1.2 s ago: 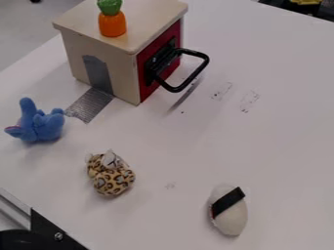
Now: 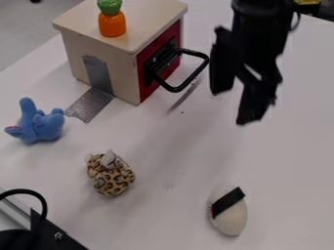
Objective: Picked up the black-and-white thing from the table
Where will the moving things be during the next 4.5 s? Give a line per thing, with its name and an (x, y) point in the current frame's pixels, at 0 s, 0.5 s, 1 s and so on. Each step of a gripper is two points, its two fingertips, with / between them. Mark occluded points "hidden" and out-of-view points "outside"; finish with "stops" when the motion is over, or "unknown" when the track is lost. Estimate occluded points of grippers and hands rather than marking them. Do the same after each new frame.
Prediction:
black-and-white sushi toy: (229, 210) (229, 210) (229, 211) (226, 206) (221, 198) (196, 108) (181, 55) hidden (93, 3) (92, 3)
black robot gripper: (219, 91)/(246, 122) (224, 127)/(246, 162) (228, 162)/(246, 203) (228, 181)/(241, 218) (223, 189)/(233, 217) (197, 98)/(209, 123) (181, 43)/(195, 67) outside outside outside

